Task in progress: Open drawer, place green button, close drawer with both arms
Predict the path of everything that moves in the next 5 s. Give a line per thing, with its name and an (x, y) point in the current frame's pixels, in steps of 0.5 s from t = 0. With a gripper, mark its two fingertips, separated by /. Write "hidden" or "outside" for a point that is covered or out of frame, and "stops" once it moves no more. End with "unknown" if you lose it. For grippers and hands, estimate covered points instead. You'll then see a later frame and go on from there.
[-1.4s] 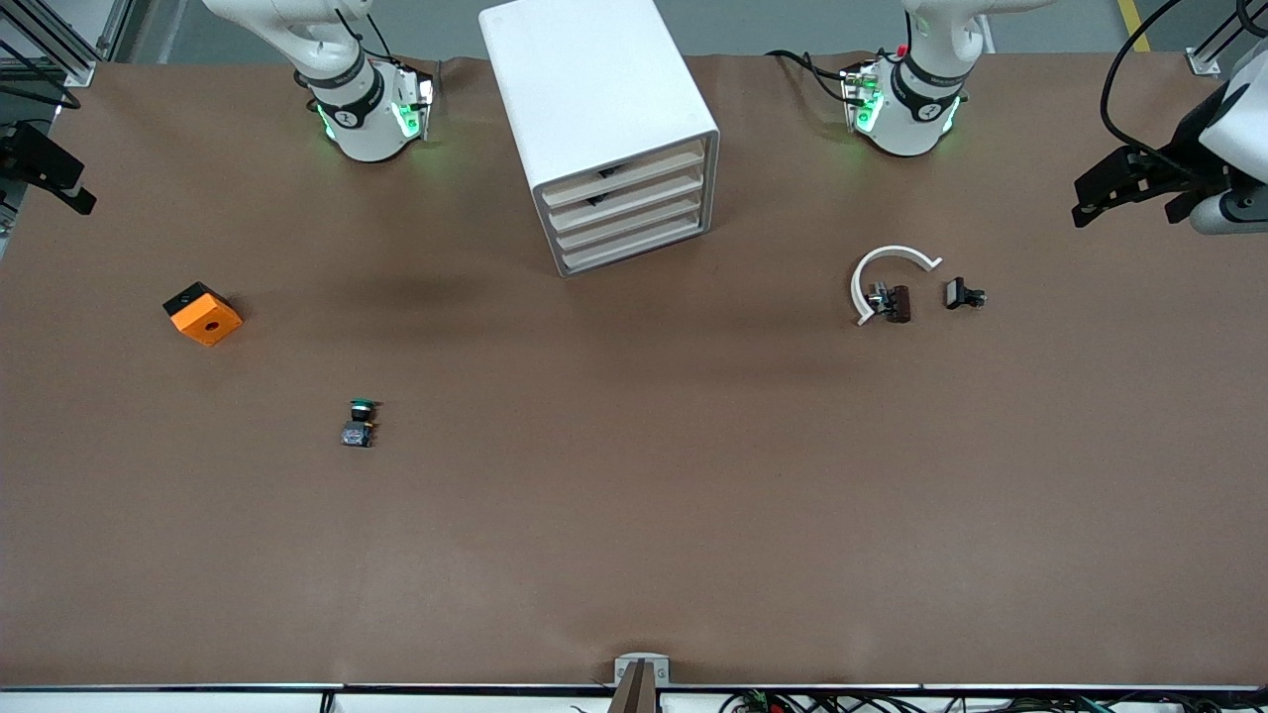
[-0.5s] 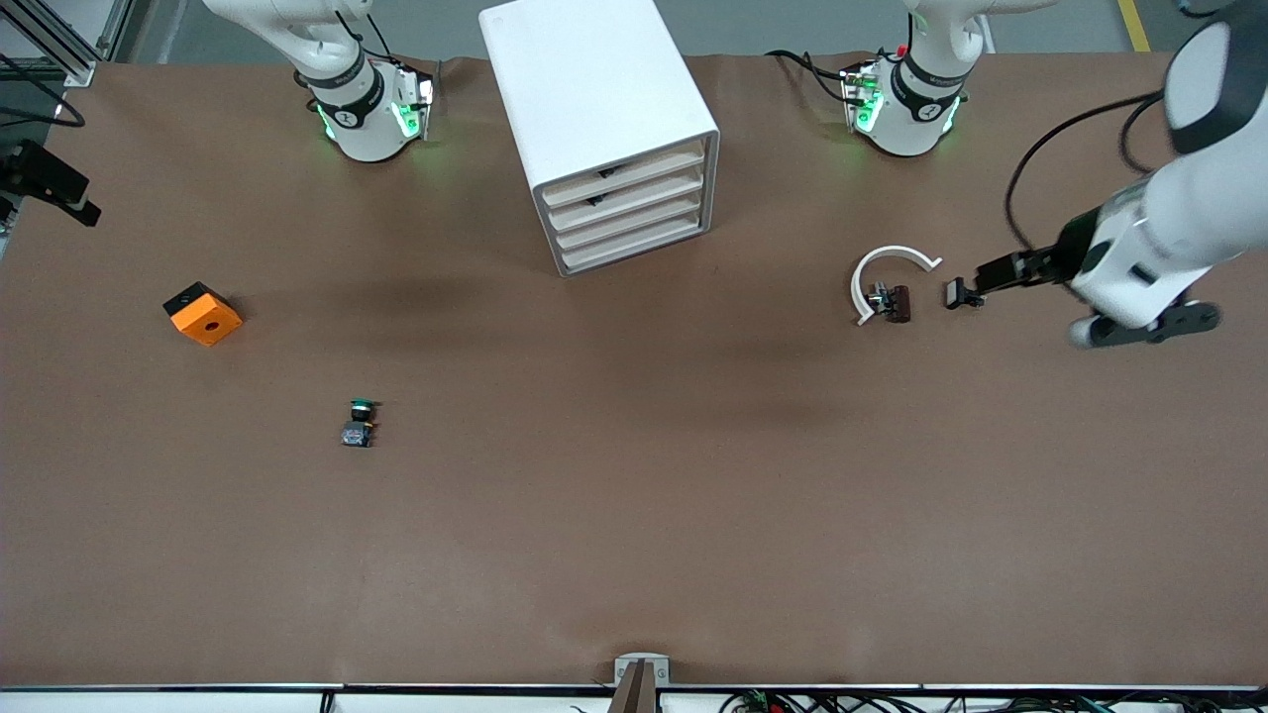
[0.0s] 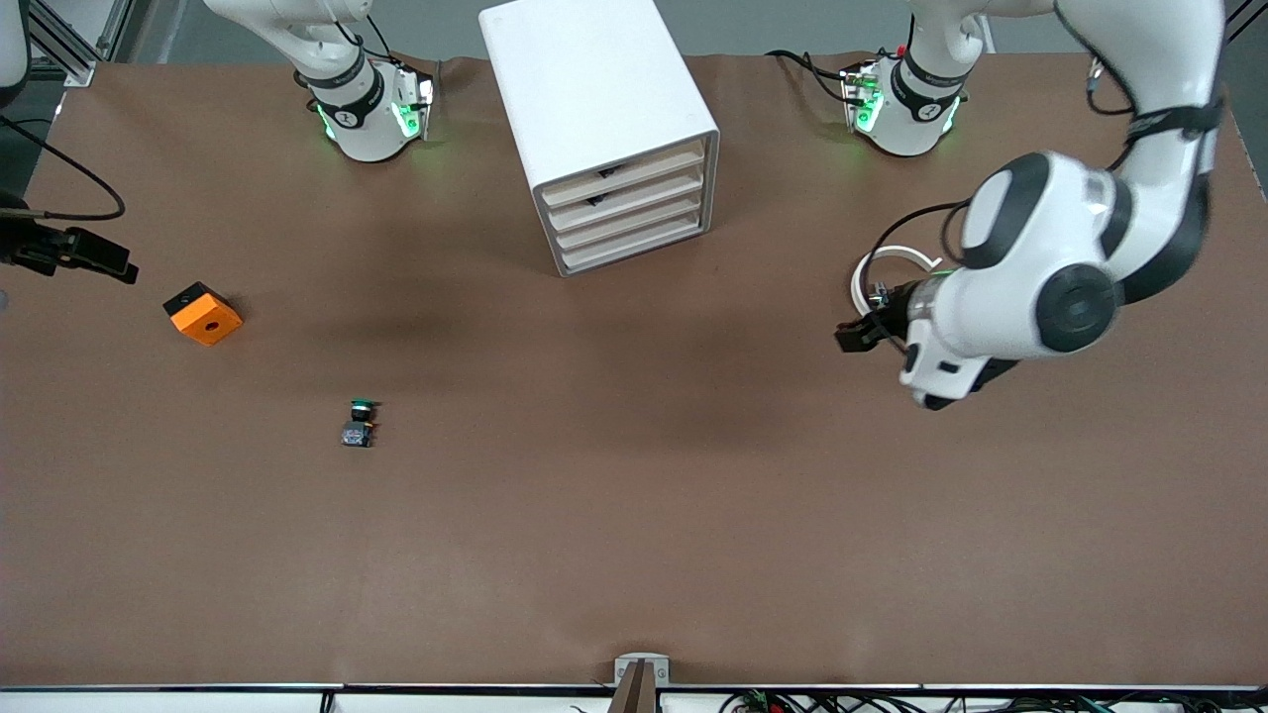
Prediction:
green button: (361, 422) (361, 422) (361, 422) (361, 422) (361, 422) (361, 422) (361, 422) (359, 420) (358, 417) (370, 410) (412, 391)
robot's left gripper: (847, 329)/(901, 298) (757, 352)/(789, 304) (707, 342)/(722, 290) (682, 322)/(686, 272) (663, 294)/(662, 248) (644, 269)/(642, 227) (636, 251)/(633, 216) (631, 239)/(628, 215) (627, 222)/(626, 217) (631, 228)/(630, 223) (640, 253)/(639, 247)
robot's right gripper: (55, 267)/(130, 275) (84, 294)/(157, 300) (158, 365)/(226, 367) (255, 401)/(312, 408) (308, 413)/(359, 420) (318, 424)/(367, 431) (324, 431)/(373, 438) (342, 437)/(372, 441) (346, 435)/(368, 439) (352, 426)/(373, 433) (397, 400)/(416, 413)

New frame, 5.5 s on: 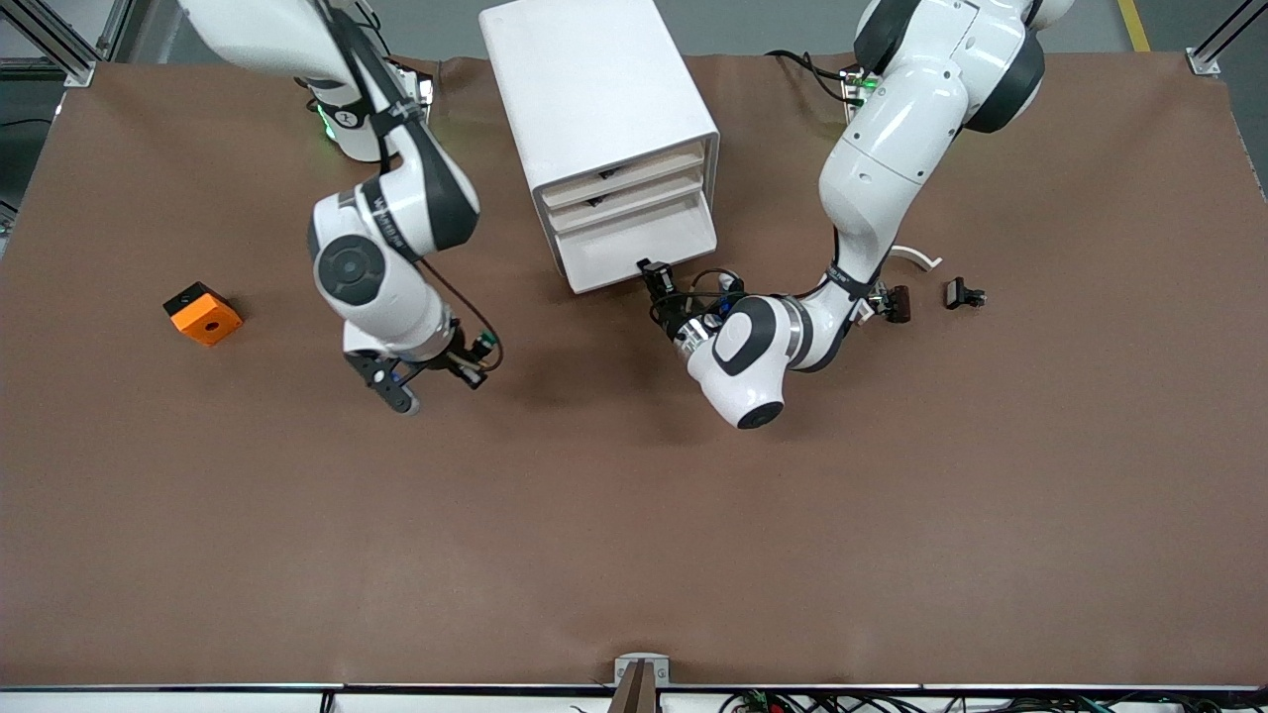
green button: (473, 358) (537, 314) (569, 294) (599, 279) (629, 276) (646, 278) stops
white drawer: (622, 218) (624, 226) (631, 239) (636, 248) stops
robot's left gripper: (641, 267)/(639, 261) (642, 275)/(640, 269) (651, 293)/(650, 288) (658, 327)/(651, 298) (691, 372)/(688, 327) (739, 391)/(744, 336) (758, 396)/(770, 336) (755, 392)/(786, 340) (746, 383)/(785, 334) (734, 400)/(784, 369) (706, 410)/(757, 389)
robot's right gripper: (460, 362)/(477, 378) (520, 316)/(536, 333) (554, 291)/(571, 309) (580, 279)/(597, 297) (607, 277)/(624, 292) (624, 280)/(642, 295) (625, 284)/(643, 298) (629, 286)/(647, 301) (633, 280)/(654, 296) (626, 273)/(667, 306) (578, 312)/(625, 344)

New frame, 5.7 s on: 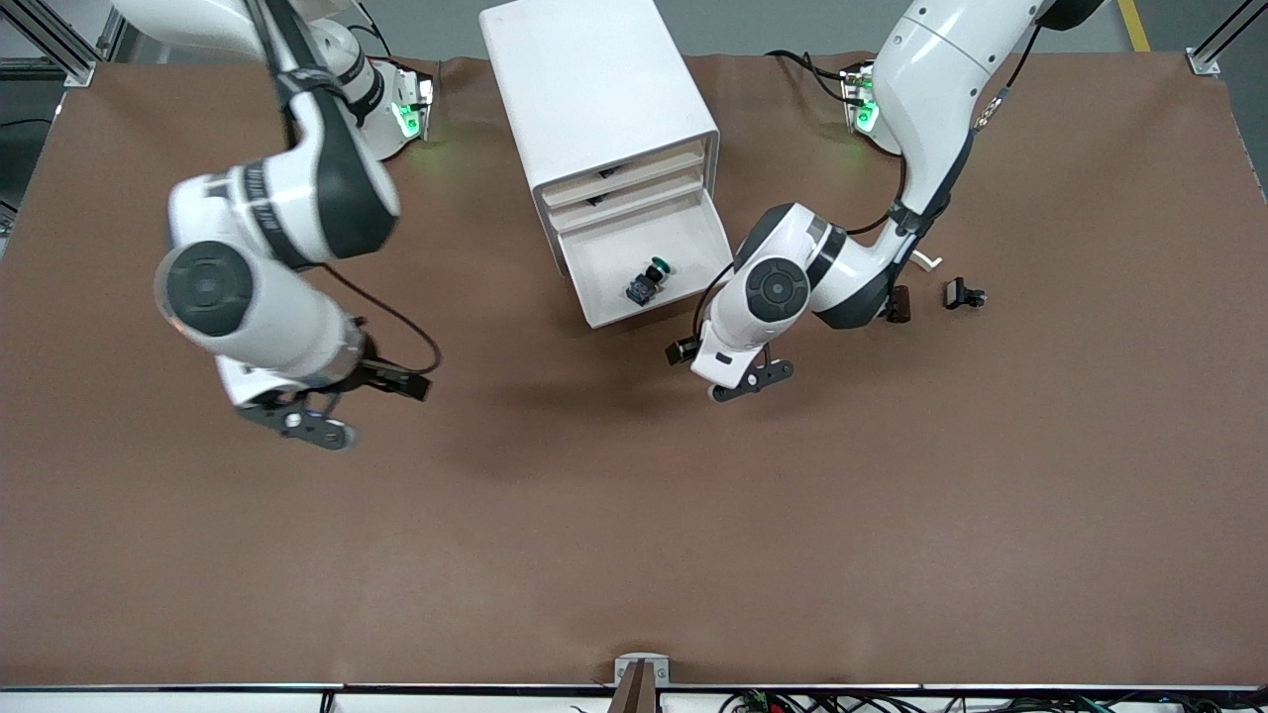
green button: (648, 281) (646, 277) (632, 246) hidden hidden hidden (612, 216) stops
white drawer: (638, 250) (636, 246) (621, 214) (610, 190) stops
robot's left gripper: (679, 356)/(727, 338) (656, 322)/(701, 301) (636, 280)/(681, 260) (615, 248)/(660, 229) (613, 244)/(658, 226) (627, 307)/(672, 283) (688, 380)/(735, 348) (826, 397)/(874, 354) (959, 363)/(1025, 330) (1028, 319)/(1105, 295) (1062, 271)/(1149, 262)
robot's right gripper: (351, 369)/(413, 391) (172, 353)/(241, 364) (79, 340)/(153, 346) (34, 305)/(118, 312) outside/(61, 271) outside/(61, 259) outside/(71, 241) outside/(74, 219) (1, 214)/(81, 222) outside/(72, 221) outside/(74, 214)

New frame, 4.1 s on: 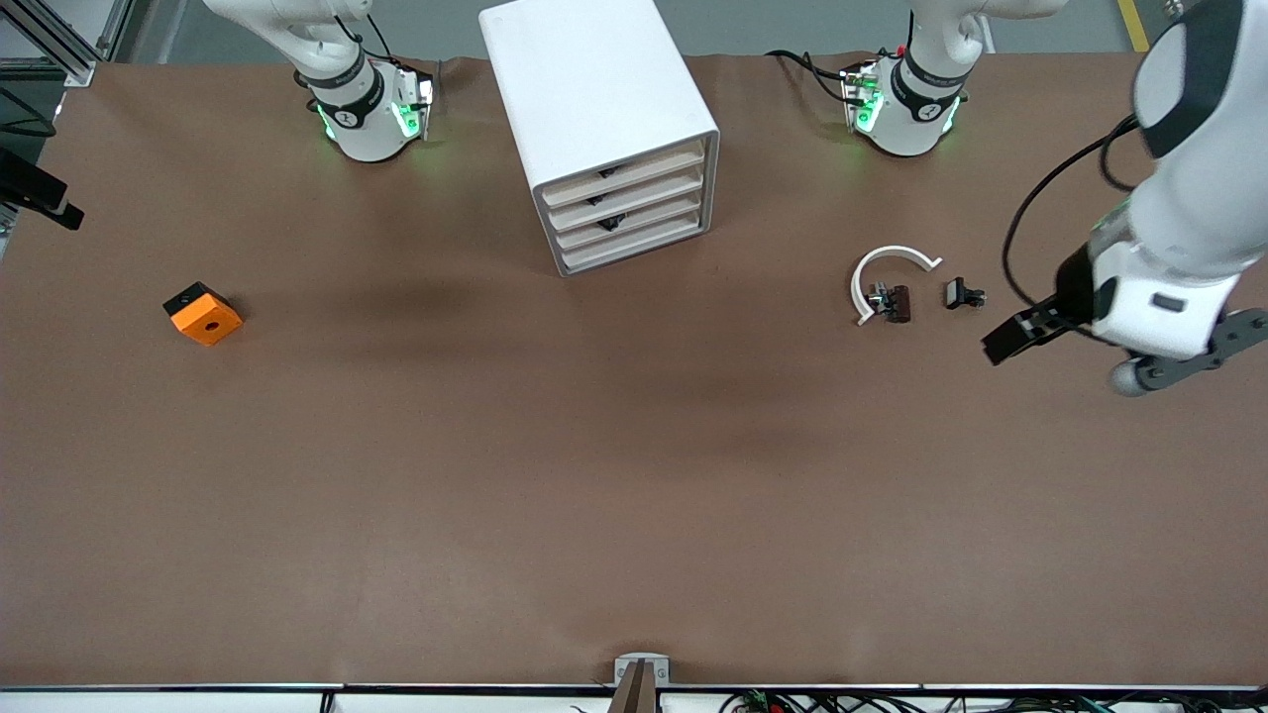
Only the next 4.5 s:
robot's left gripper: (990, 357)/(1058, 325) (1033, 305)/(1114, 286) (1072, 259)/(1160, 253) (1047, 223)/(1134, 221) (1042, 225)/(1128, 223) (1045, 225)/(1131, 223) (1047, 226)/(1133, 224) (1037, 220)/(1122, 218) (1053, 220)/(1139, 217) (1059, 226)/(1147, 223)

